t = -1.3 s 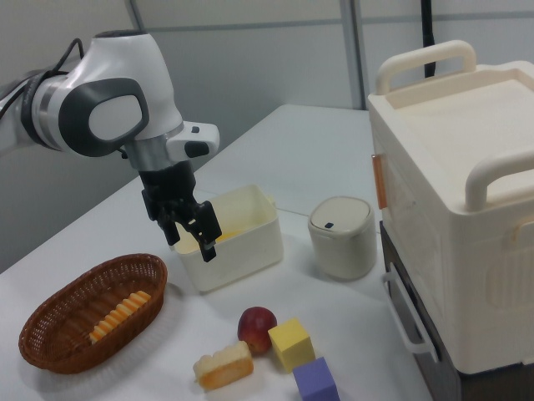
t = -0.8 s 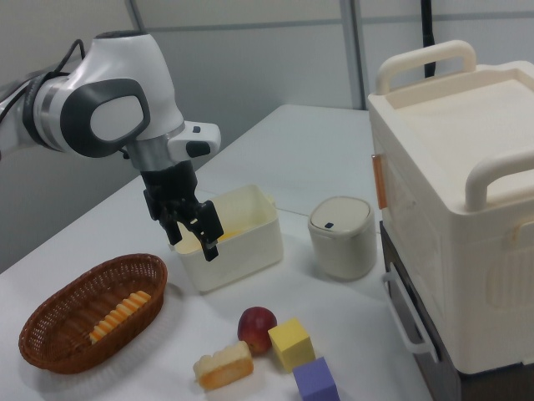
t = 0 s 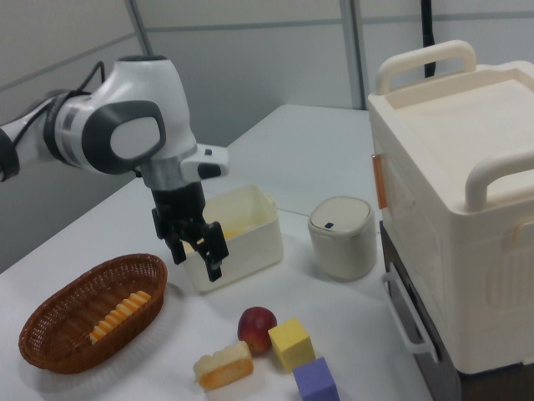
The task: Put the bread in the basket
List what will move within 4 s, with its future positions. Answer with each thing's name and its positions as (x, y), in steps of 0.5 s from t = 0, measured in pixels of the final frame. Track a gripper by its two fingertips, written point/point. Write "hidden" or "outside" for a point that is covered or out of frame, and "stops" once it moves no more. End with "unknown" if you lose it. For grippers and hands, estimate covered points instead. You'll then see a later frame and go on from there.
golden bread roll: (224, 366) (224, 366) (224, 366) (224, 366) (190, 341) (154, 315) (118, 296) (84, 306) (82, 318)
gripper: (215, 279)/(183, 264) (225, 320)/(202, 298) (238, 364)/(221, 339) (240, 381)/(225, 359) (231, 374)/(225, 366) (190, 332)/(183, 325) (130, 293)/(120, 289) (91, 281)/(65, 275) (113, 251)/(83, 244)

